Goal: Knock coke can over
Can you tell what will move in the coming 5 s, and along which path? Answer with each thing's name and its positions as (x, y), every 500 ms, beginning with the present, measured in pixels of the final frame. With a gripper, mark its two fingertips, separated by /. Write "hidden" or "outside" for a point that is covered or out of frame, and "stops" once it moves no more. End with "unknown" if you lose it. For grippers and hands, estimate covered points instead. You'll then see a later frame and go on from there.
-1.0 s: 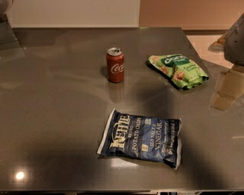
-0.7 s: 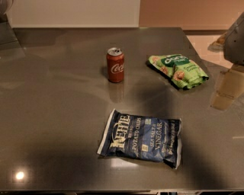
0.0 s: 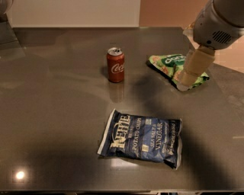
red coke can: (116, 65) (116, 65) (116, 65) (116, 65) (116, 65) (116, 65) (116, 65) (117, 64) (123, 60) (133, 66) (136, 71)
robot gripper: (182, 88)/(185, 33) (161, 82)/(168, 35) (141, 76)/(151, 37) (125, 72)/(138, 38) (119, 73)/(130, 42) (114, 73)/(123, 46) (114, 70)/(120, 52) (115, 67)/(120, 54) (121, 63)/(125, 50) (131, 70)/(133, 55) (135, 75)/(136, 60)

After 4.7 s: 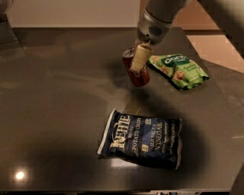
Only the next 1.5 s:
red coke can: (136, 67) (137, 72) (137, 77) (138, 80)
robot gripper: (135, 72)/(135, 57) (136, 77)/(136, 62) (137, 82)/(136, 67) (137, 86)/(136, 70)

